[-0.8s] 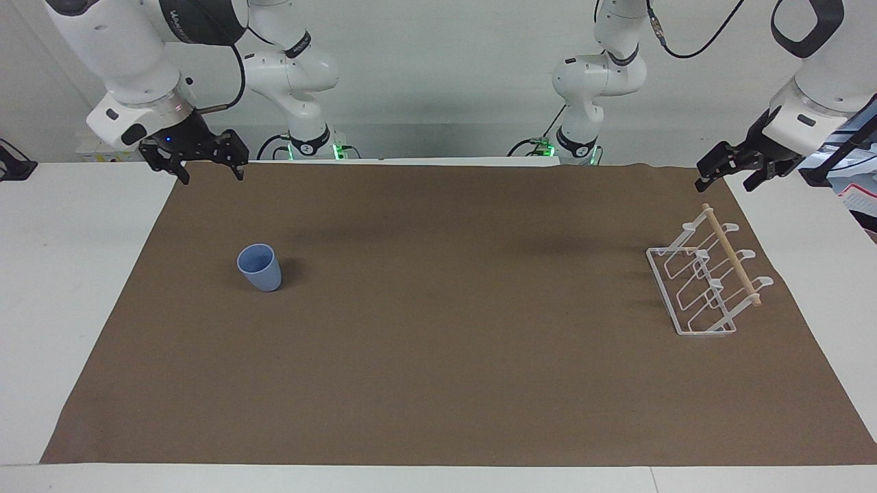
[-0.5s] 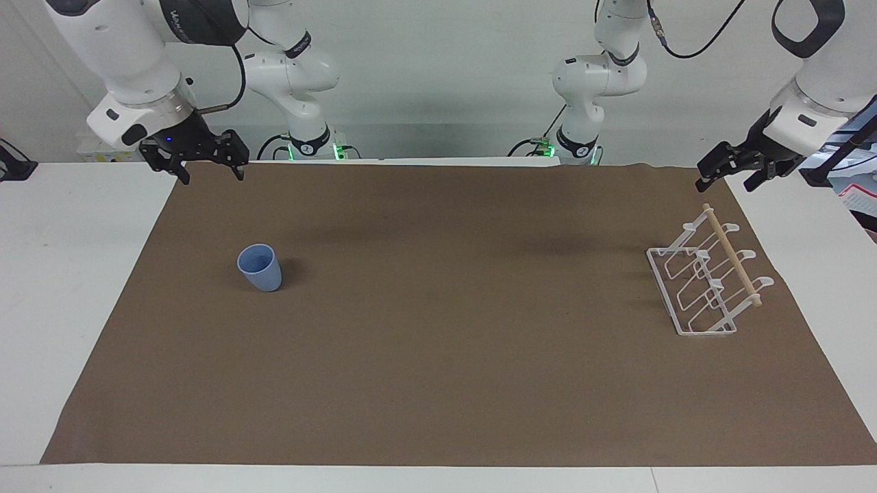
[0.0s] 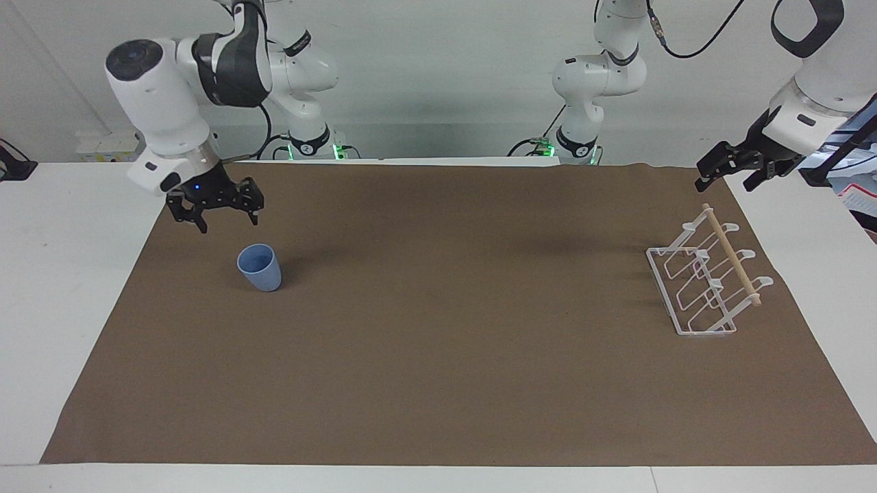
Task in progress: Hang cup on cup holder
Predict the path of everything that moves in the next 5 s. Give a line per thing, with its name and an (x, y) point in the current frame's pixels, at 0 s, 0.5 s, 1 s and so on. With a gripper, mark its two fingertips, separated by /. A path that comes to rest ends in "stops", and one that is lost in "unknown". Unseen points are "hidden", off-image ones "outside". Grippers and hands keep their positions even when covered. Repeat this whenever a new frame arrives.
blue cup: (260, 267) (260, 267) (260, 267) (264, 263) (293, 247) (422, 219) (522, 191) (549, 170) (557, 166) stops
robot's left gripper: (702, 187)/(748, 185) (702, 187)/(748, 185) (702, 187)/(748, 185) (702, 187)/(748, 185) (702, 187)/(747, 185) (702, 187)/(747, 185) (711, 183)/(747, 173) (688, 200)/(686, 168) (617, 198)/(613, 161) (583, 185)/(582, 148) (570, 187)/(568, 159)
robot's right gripper: (207, 230)/(254, 222) (218, 272)/(259, 263) (231, 276)/(259, 268) (248, 274)/(250, 273) (272, 258)/(274, 257) (406, 233)/(407, 232) (522, 196)/(523, 195) (540, 177)/(541, 176) (547, 172)/(549, 172) stops

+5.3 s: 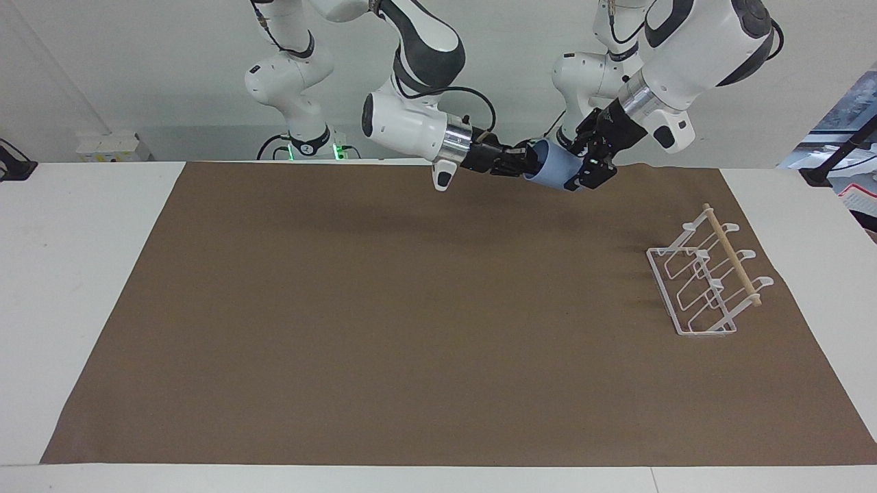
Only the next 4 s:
blue cup: (556, 166) (577, 176) (666, 211) (738, 239) (754, 251) (727, 276) (702, 297) stops
robot's left gripper: (570, 187)/(568, 159) (597, 197)/(593, 169) (689, 223)/(682, 195) (742, 255)/(743, 221) (758, 270)/(754, 235) (741, 288)/(735, 255) (738, 294)/(728, 252) (761, 277)/(760, 231) (754, 238)/(776, 202)
robot's right gripper: (548, 173)/(550, 173) (540, 179)/(550, 175) (417, 205)/(450, 188) (290, 191)/(337, 187) (218, 175)/(270, 175) (205, 175)/(256, 176) (191, 175)/(242, 177) (187, 174)/(238, 177) (185, 171)/(236, 174)

